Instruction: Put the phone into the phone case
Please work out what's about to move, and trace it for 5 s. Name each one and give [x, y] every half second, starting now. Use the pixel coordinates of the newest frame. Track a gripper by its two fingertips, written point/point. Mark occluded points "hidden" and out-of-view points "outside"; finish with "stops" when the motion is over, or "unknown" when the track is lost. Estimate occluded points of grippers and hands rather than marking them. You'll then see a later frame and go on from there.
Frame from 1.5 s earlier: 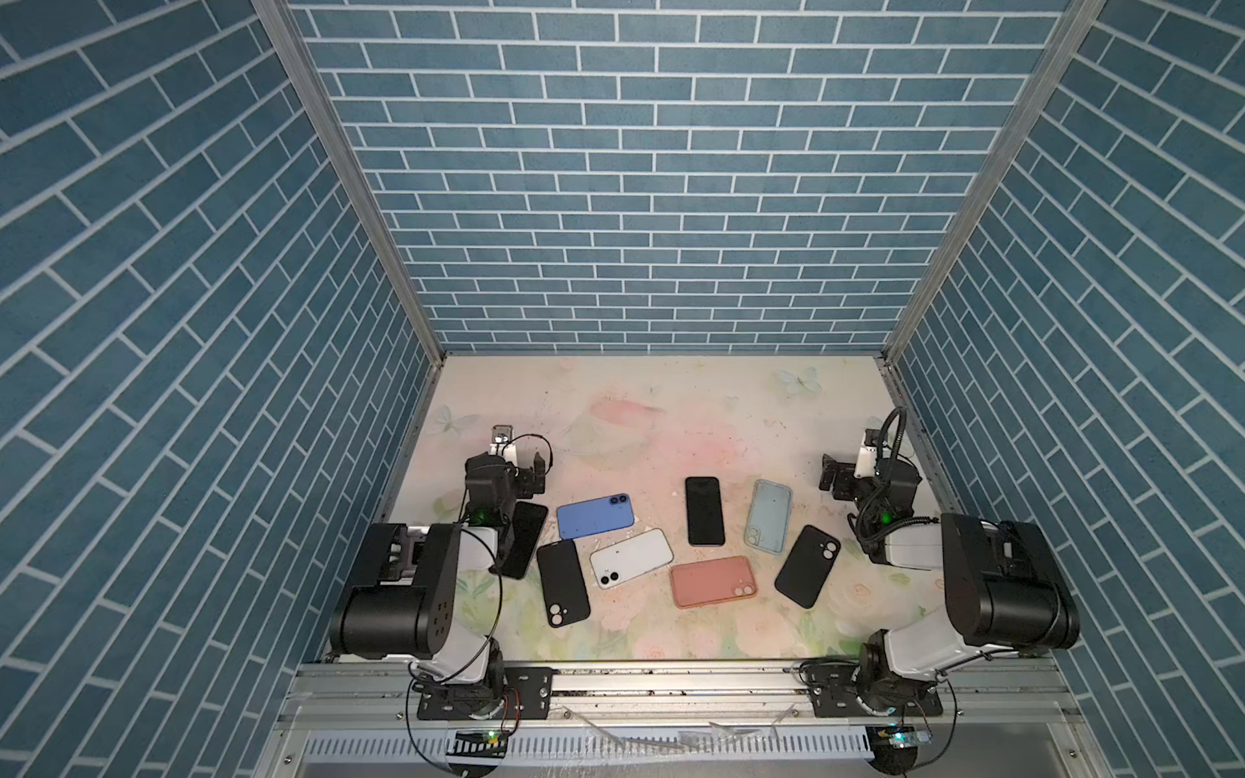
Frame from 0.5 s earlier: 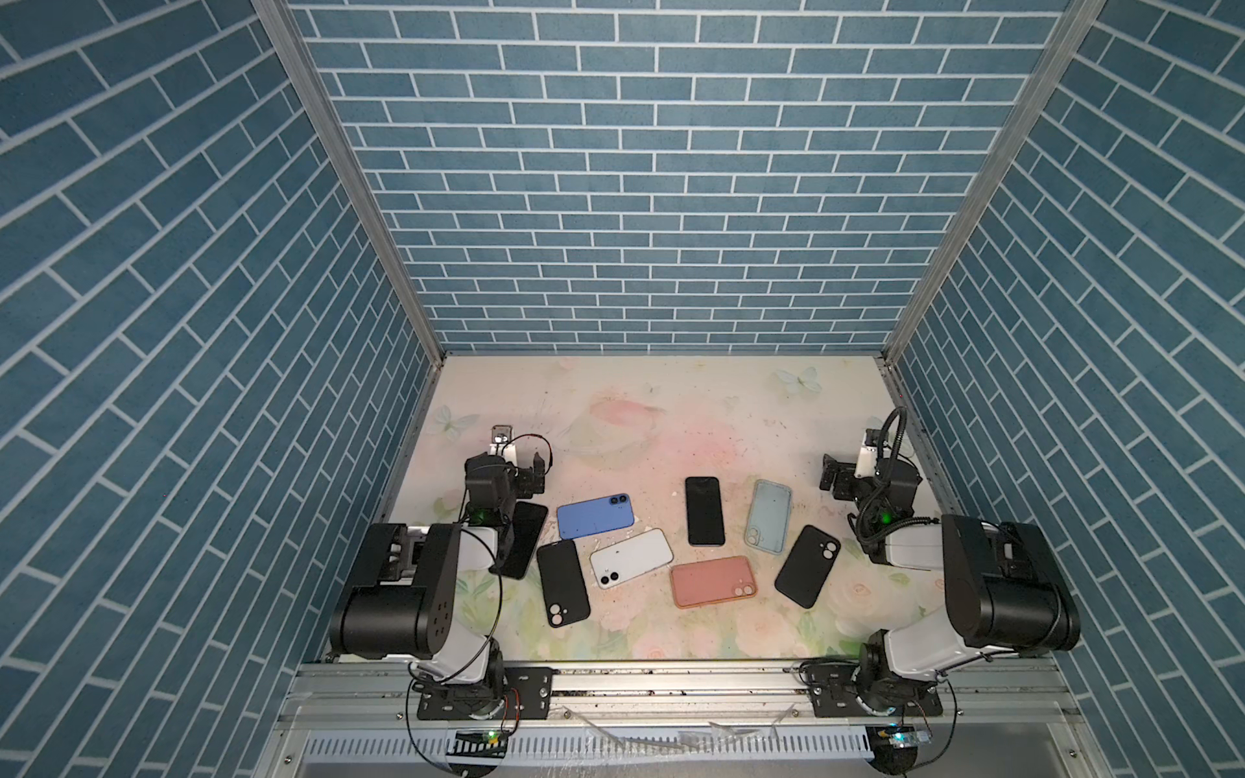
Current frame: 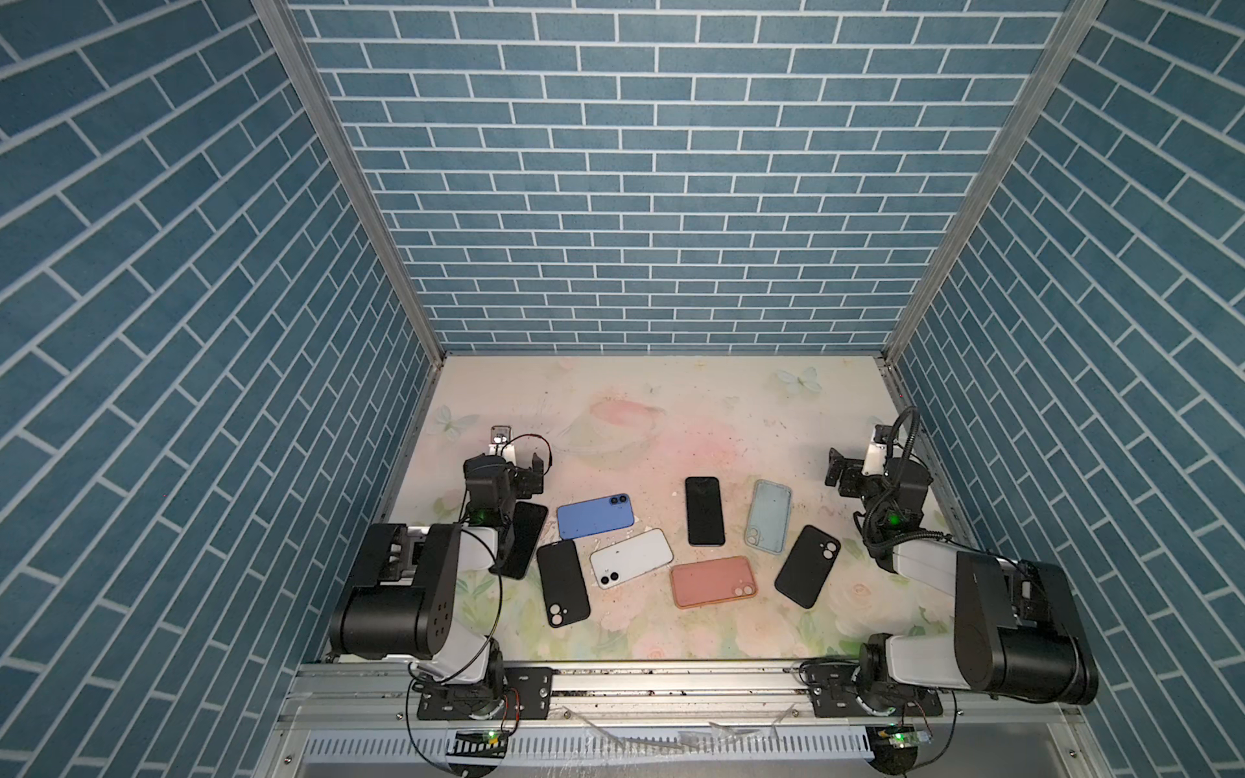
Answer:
robot's left gripper: [487, 456]/[534, 456] [468, 376]/[524, 373] [552, 390]/[603, 396] [631, 475]/[679, 487] [589, 476]/[637, 474] [566, 499]/[611, 490] [567, 498]/[612, 490] [564, 496]/[609, 487] [565, 494]/[609, 485] [567, 496]/[611, 486] [573, 484]/[617, 474]
robot's right gripper: [833, 451]/[880, 456] [869, 388]/[909, 409] [847, 389]/[890, 408] [790, 447]/[836, 456] [726, 471]/[771, 469] [684, 491]/[728, 484] [695, 532]/[740, 527] [677, 524]/[723, 514] [690, 537]/[734, 523] [694, 539]/[737, 522] [709, 523]/[750, 508]

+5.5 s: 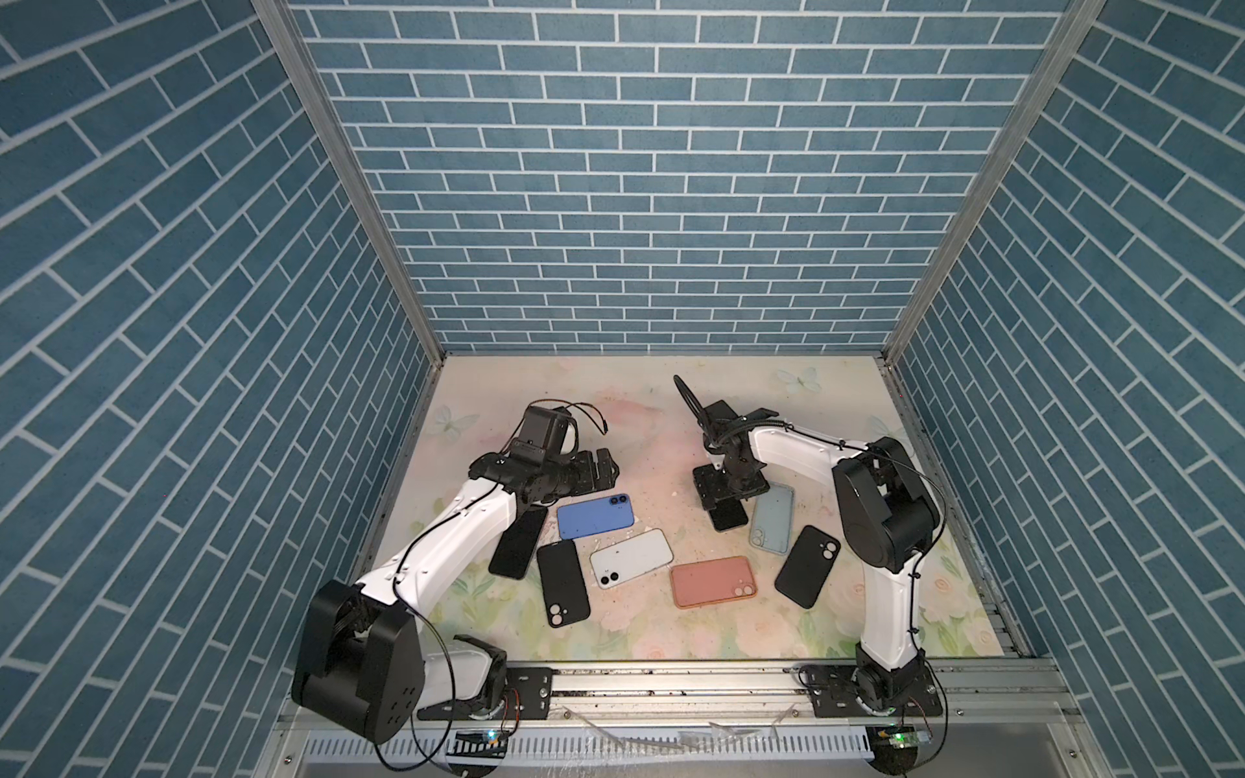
black phone: [720, 496] [693, 506] [691, 504] [691, 504] [691, 504] [691, 504] [688, 505] [686, 503] [690, 495] [693, 490] [696, 480]
robot's left gripper: [573, 481]/[617, 471] [578, 457]/[622, 447] [595, 435]/[637, 426] [639, 452]/[675, 446] [657, 466]/[691, 458] [664, 473]/[698, 466] [662, 481]/[695, 474] [654, 485]/[687, 477] [656, 494]/[689, 484] [658, 490]/[686, 478] [667, 462]/[692, 451]
robot's right gripper: [704, 508]/[741, 496] [672, 510]/[706, 496] [684, 511]/[726, 505] [682, 528]/[720, 538] [687, 517]/[721, 533] [687, 517]/[720, 536] [691, 505]/[721, 526] [690, 494]/[718, 517] [699, 465]/[726, 485] stops

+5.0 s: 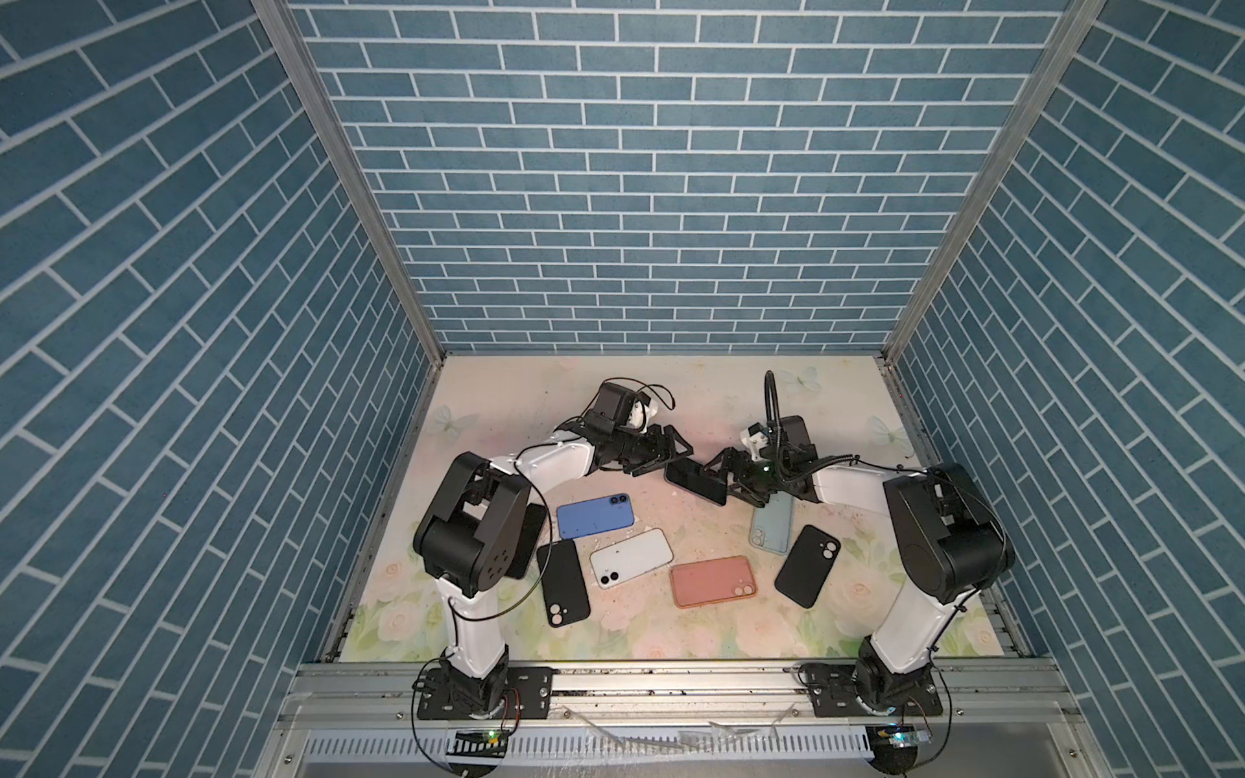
black phone: [696, 480] [696, 478] [698, 477] [690, 471] [686, 439] [702, 428] [721, 404] [734, 398] [755, 395] [794, 397] [829, 424]
robot's left gripper: [667, 462]/[692, 451] [675, 463]/[690, 456] [683, 464]/[687, 462] [679, 464]/[682, 462] [667, 427]/[670, 426] [679, 415]/[682, 414] [692, 390]/[693, 389] [705, 387]/[706, 386] [707, 389]/[716, 377] [671, 410]/[701, 402] [731, 501]/[757, 509]
robot's right gripper: [701, 473]/[726, 491] [701, 473]/[725, 491] [700, 472]/[724, 490] [709, 468]/[734, 486] [747, 428]/[777, 439] [758, 424]/[773, 435] [758, 420]/[761, 427] [756, 402]/[755, 404] [759, 400]/[758, 401] [813, 400]/[815, 401] [868, 457]/[872, 458]

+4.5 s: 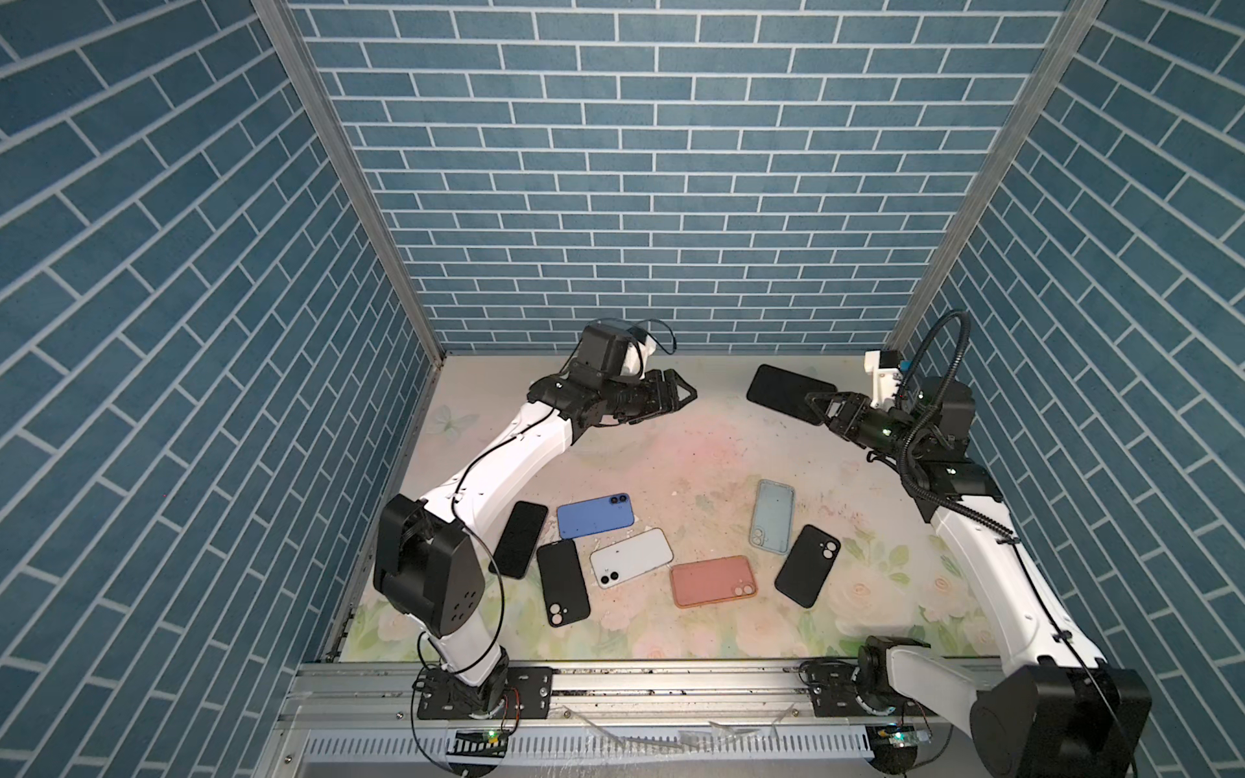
black phone: [792, 395] [827, 423] [862, 450] [885, 469] [885, 469] [881, 467] [853, 464] [818, 461] [782, 457] [727, 464] [711, 472]
light blue phone case: [772, 515] [772, 515] [772, 515] [771, 517] [763, 507] [739, 478] [724, 474] [715, 481] [705, 488] stops
robot's left gripper: [668, 405]/[697, 396] [731, 500]/[758, 508] [740, 503]/[760, 512] [745, 512]/[754, 517] [749, 506]/[750, 507] [723, 447]/[724, 448] [716, 466]/[716, 467] [702, 458]/[701, 470] [642, 345]/[675, 379] [632, 412]/[664, 406] [650, 464]/[680, 449]
robot's right gripper: [808, 397]/[810, 399] [865, 456]/[869, 457] [878, 463]/[882, 464] [879, 463]/[883, 465] [879, 463]/[883, 464] [878, 462]/[882, 464] [865, 464]/[868, 466] [844, 463]/[847, 465] [794, 453]/[796, 454] [733, 463]/[735, 464] [720, 470]/[722, 472]

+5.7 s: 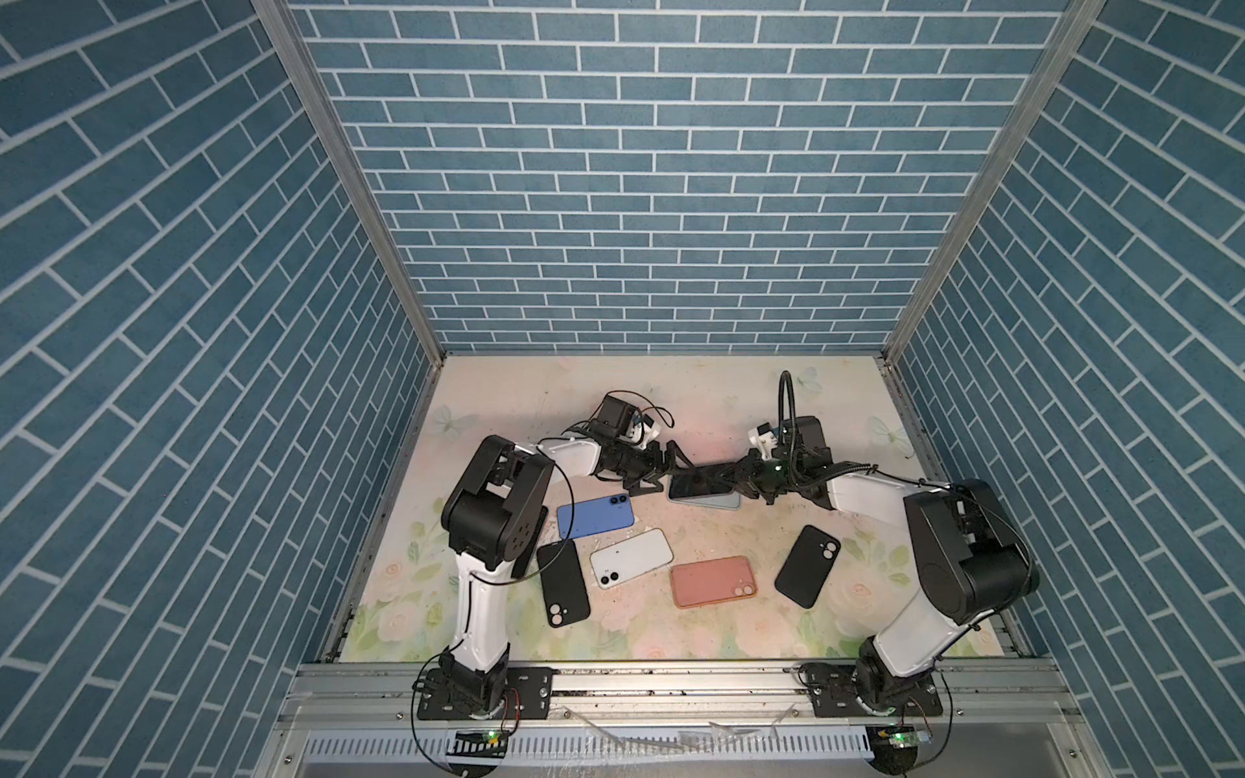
robot's left gripper: [664, 487]/[693, 469] [666, 485]/[695, 467] [666, 483]/[695, 465] [666, 483]/[695, 464] [671, 483]/[701, 465] [669, 483]/[699, 465] [673, 482]/[701, 468] [684, 480]/[704, 474] [685, 480]/[697, 477] [683, 481]/[700, 477] [683, 469]/[707, 466]
robot's right gripper: [716, 478]/[718, 480] [716, 479]/[718, 481] [715, 477]/[716, 479] [715, 477]/[718, 479] [724, 478]/[735, 484] [742, 476]/[761, 481] [747, 479]/[767, 482] [746, 481]/[758, 483] [748, 483]/[754, 483] [741, 483]/[756, 485] [753, 475]/[771, 479]

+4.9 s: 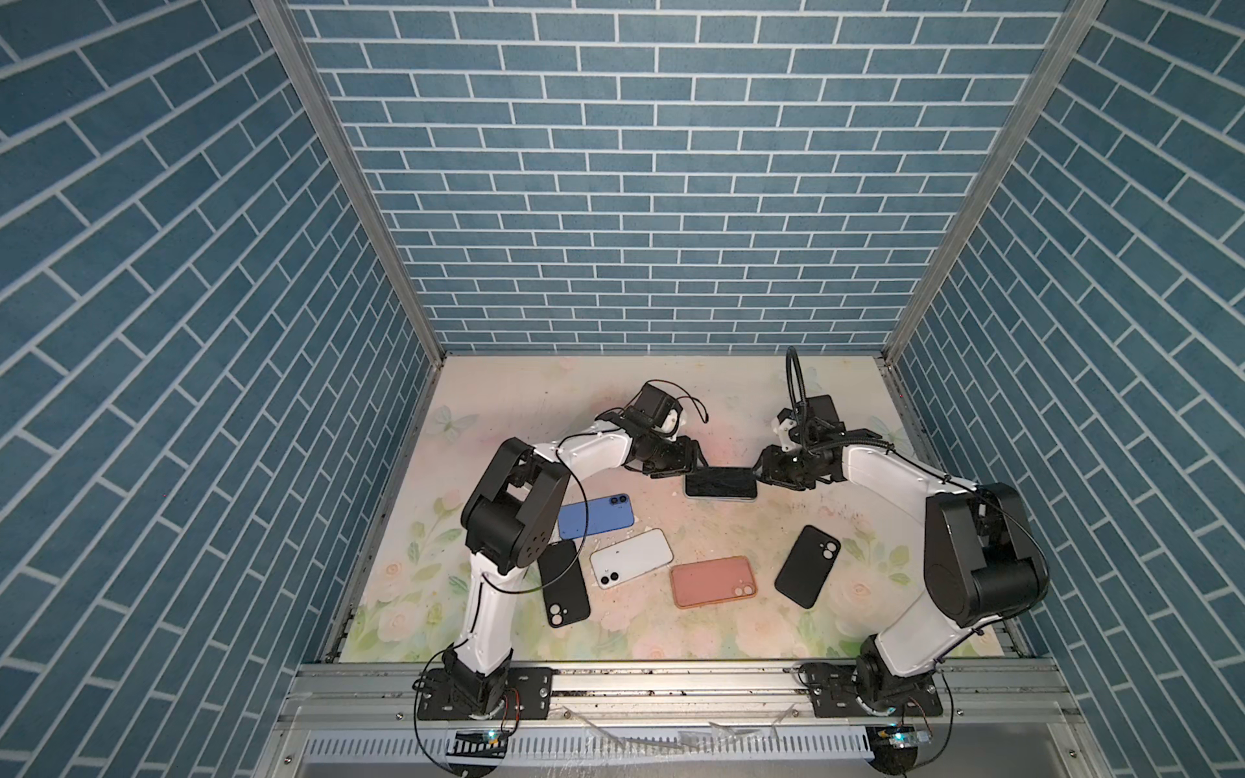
robot's left gripper: [682, 471]/[707, 467] [683, 471]/[708, 467] [685, 477]/[707, 473] [681, 478]/[702, 473] [678, 477]/[698, 472] [669, 472]/[688, 472] [663, 464]/[683, 467] [665, 462]/[680, 464] [665, 464]/[679, 466] [661, 466]/[680, 469] [669, 475]/[698, 475]
robot's right gripper: [752, 474]/[769, 478] [749, 474]/[767, 481] [740, 479]/[757, 488] [736, 476]/[750, 485] [737, 480]/[747, 487] [736, 483]/[746, 489] [738, 482]/[748, 487] stops

